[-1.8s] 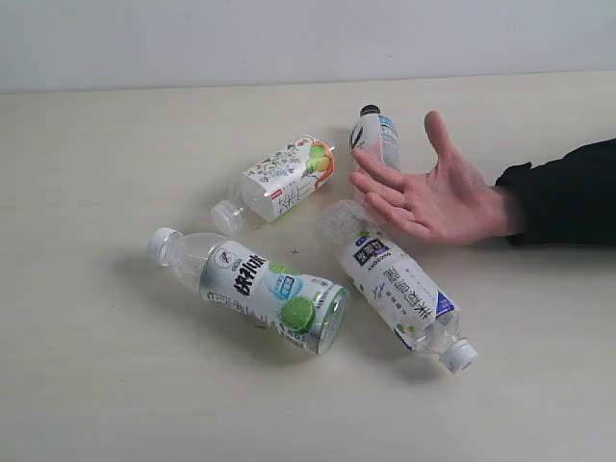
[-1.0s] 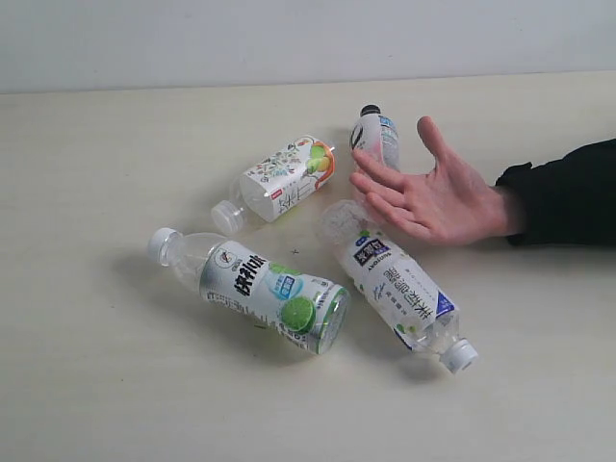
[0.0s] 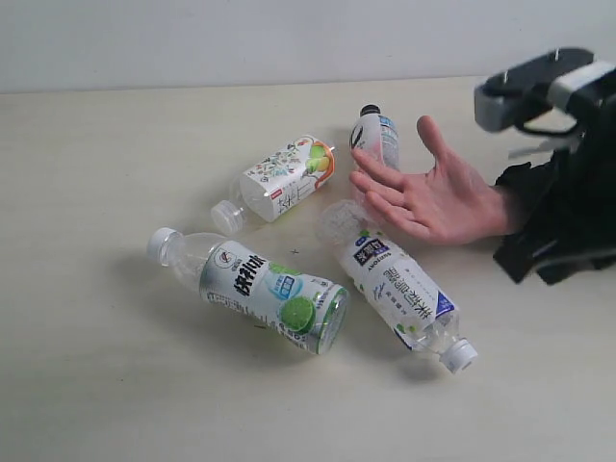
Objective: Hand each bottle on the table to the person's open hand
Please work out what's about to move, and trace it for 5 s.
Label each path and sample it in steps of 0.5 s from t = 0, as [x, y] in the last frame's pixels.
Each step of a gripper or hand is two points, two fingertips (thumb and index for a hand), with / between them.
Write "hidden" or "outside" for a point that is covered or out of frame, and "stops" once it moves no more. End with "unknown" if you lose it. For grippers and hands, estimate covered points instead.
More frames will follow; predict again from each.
clear bottle with white and blue label: [395, 284] [395, 284] [395, 284] [395, 284] [398, 282] [400, 281] [408, 289] [427, 289] [439, 232] [432, 124] [454, 184]
robot's right gripper: [547, 258]/[550, 256] [499, 322]/[522, 309] [411, 325]/[469, 290] [395, 309]/[458, 268] [399, 327]/[456, 286] [398, 336]/[453, 290] [418, 351]/[463, 318] [433, 351]/[480, 316] [448, 302]/[500, 265] [429, 192]/[488, 161] [452, 236]/[508, 212]

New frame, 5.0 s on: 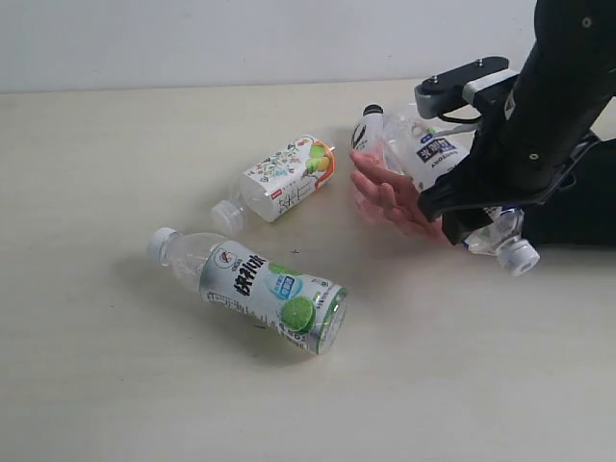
clear bottle with white and blue label: [454, 184] [441, 192] [444, 190] [451, 186] hidden hidden hidden hidden hidden hidden hidden
person's hand: [433, 117]/[351, 154] [438, 114]/[351, 152] [440, 109]/[353, 151] [446, 102]/[358, 145] [495, 49]/[423, 70] [539, 0]/[484, 0] outside outside outside outside outside
robot's right gripper: [452, 236]/[508, 212] [439, 246]/[493, 223] [426, 248]/[501, 217] [438, 167]/[522, 135] outside outside outside outside outside outside outside

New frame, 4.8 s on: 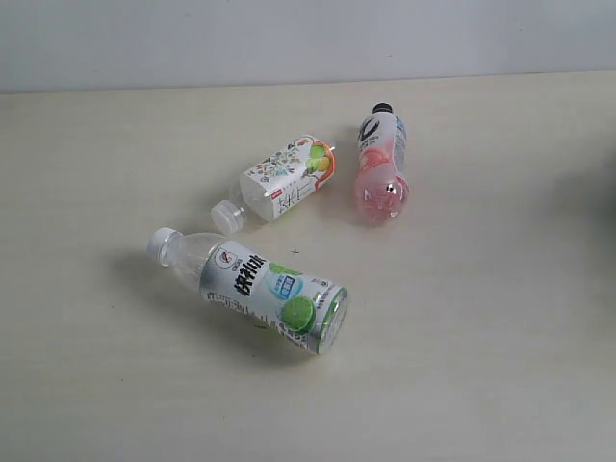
clear bottle with lime label: [254, 288] [254, 288] [254, 288] [254, 288] [255, 287] [259, 279] [250, 247] [302, 209] [401, 178] [432, 194] [432, 195]
person's hand: outside outside [440, 128]/[349, 193] [439, 130]/[348, 198] [438, 132]/[347, 201] [435, 133]/[347, 203] [432, 135]/[347, 206] [438, 139]/[350, 197] [450, 143]/[355, 181] [462, 153]/[354, 185] [459, 146]/[359, 181]
robot's right gripper: outside outside outside [425, 219]/[430, 217] [258, 240]/[295, 195] [260, 316]/[293, 258] [265, 302]/[289, 258] [294, 130]/[338, 94] [392, 180]/[439, 162] [409, 216]/[454, 194] [405, 228]/[451, 206]

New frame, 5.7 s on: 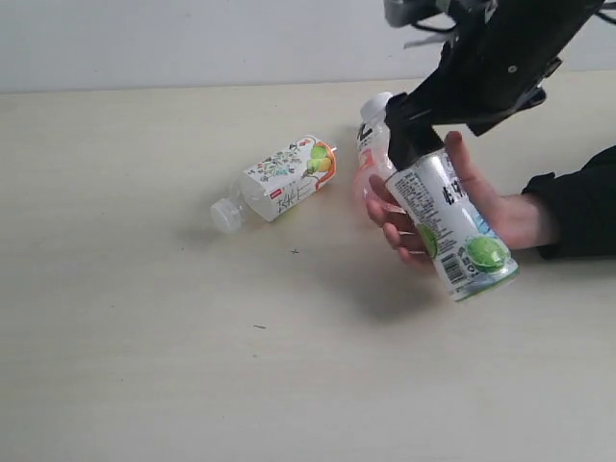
person's hand: [453, 133]/[372, 178] outside outside outside outside outside outside outside [457, 117]/[359, 214] stops
robot's right gripper: [397, 164]/[470, 132] [535, 170]/[550, 161] outside outside outside outside outside outside outside [401, 52]/[453, 41] [373, 81]/[436, 72]

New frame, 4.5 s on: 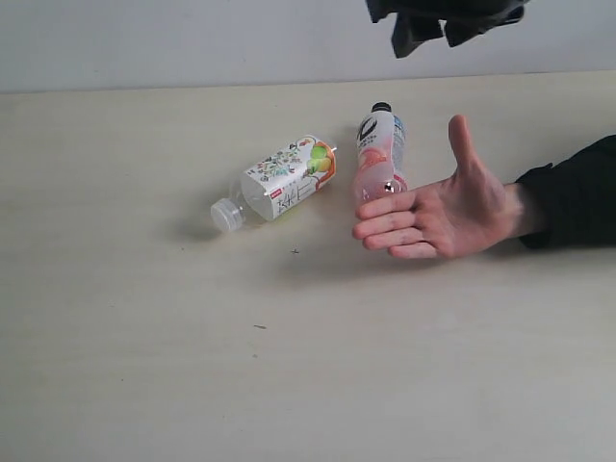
pink bottle with black cap: [381, 165] [381, 165] [385, 164] [390, 163] [394, 162] [410, 69] [441, 10] [441, 14] [441, 27] [437, 66] [441, 130]
person's hand: [457, 116]/[356, 213] [455, 115]/[355, 212] [455, 115]/[355, 209] [454, 115]/[355, 207] [453, 115]/[355, 204] [452, 115]/[353, 205] [450, 115]/[351, 204] [447, 112]/[351, 196] [440, 111]/[349, 186] [435, 116]/[345, 175] [437, 128]/[343, 169]
robot's right gripper: [401, 52]/[453, 41] [373, 81]/[436, 72] [354, 150]/[421, 136] [355, 156]/[422, 143] [368, 166]/[407, 158] [375, 83]/[417, 71] [403, 5]/outside [400, 17]/[449, 2] [400, 18]/[449, 2] [397, 69]/[444, 53] [399, 139]/[443, 124]

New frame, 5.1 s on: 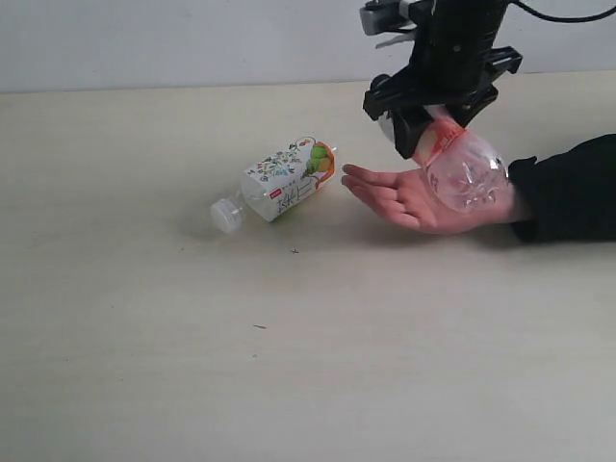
pink bottle with black cap: [444, 144] [445, 190] [444, 193] [445, 194] hidden hidden hidden hidden hidden hidden hidden
person's hand: [438, 130]/[343, 168] [438, 138]/[346, 173] [436, 136]/[348, 170] [423, 118]/[348, 168] outside outside outside outside outside outside outside
robot's right gripper: [404, 152]/[447, 137] [408, 198]/[450, 182] [404, 203]/[450, 186] [389, 184]/[463, 154] [462, 37]/[527, 10] outside outside outside outside stops

